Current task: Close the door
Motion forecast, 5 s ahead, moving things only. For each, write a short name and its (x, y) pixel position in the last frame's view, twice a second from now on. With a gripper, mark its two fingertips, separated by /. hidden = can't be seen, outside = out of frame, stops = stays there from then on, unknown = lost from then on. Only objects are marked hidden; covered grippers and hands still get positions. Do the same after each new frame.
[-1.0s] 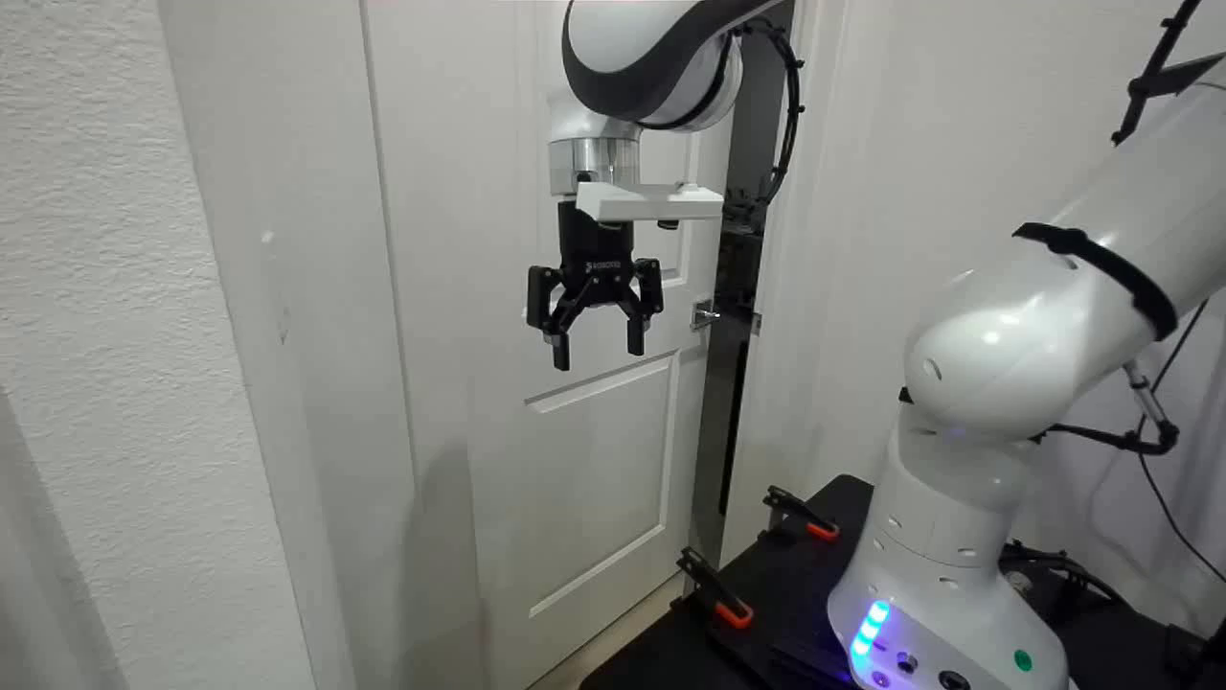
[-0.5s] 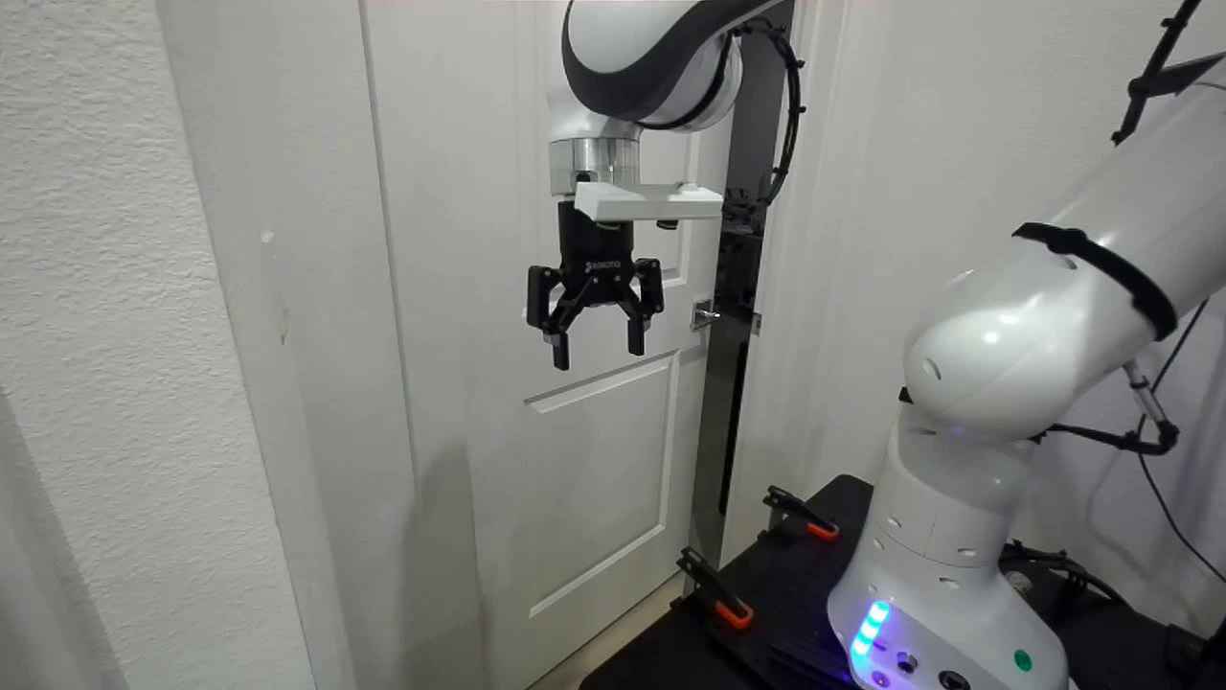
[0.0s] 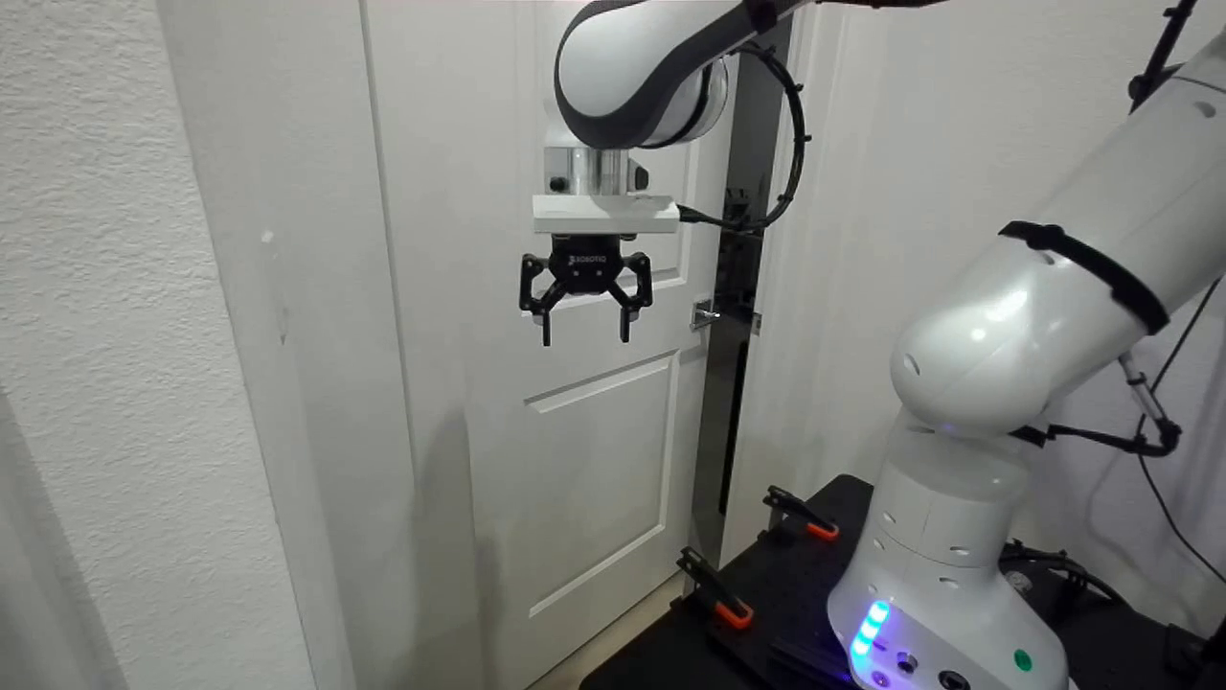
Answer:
gripper: (618, 340)/(547, 342) (630, 326)/(569, 323) (647, 318)/(599, 309) (671, 316)/(631, 308) (684, 318)/(651, 305) (687, 325)/(659, 306) (697, 325)/(672, 307) (697, 332)/(674, 317) (709, 315)/(685, 303) stops

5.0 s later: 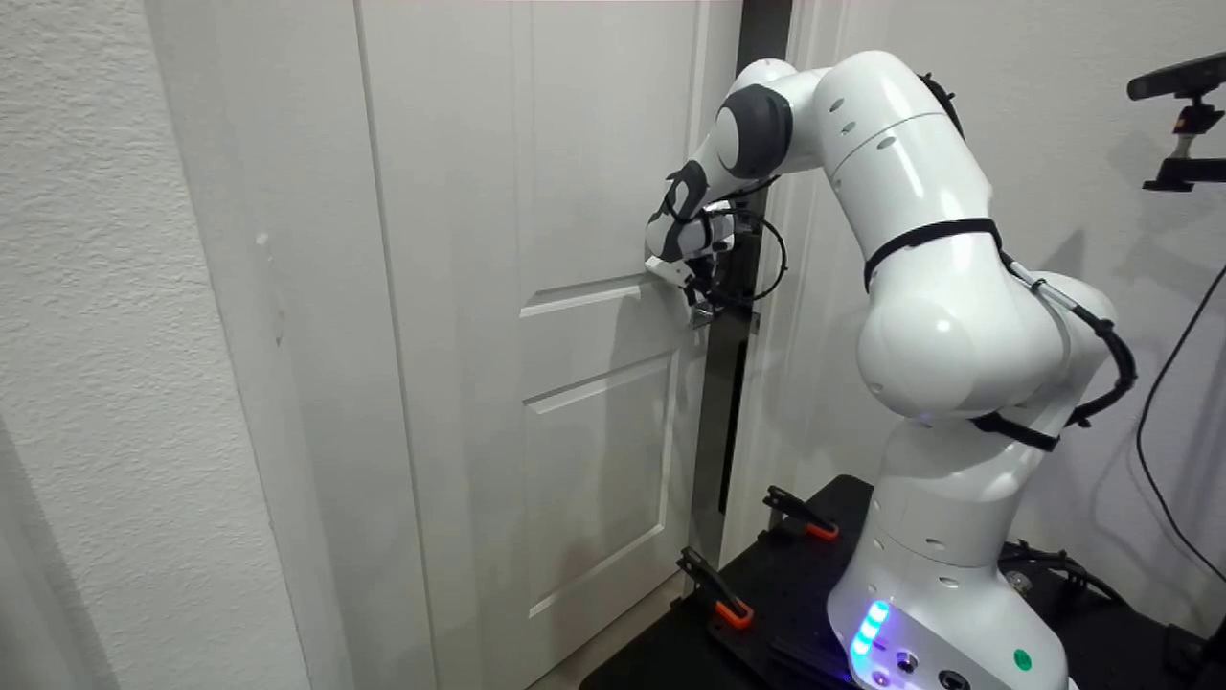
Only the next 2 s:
gripper: (717, 317)/(693, 305) (716, 328)/(692, 316) (718, 337)/(694, 325) (713, 340)/(699, 332) (706, 336)/(704, 335)

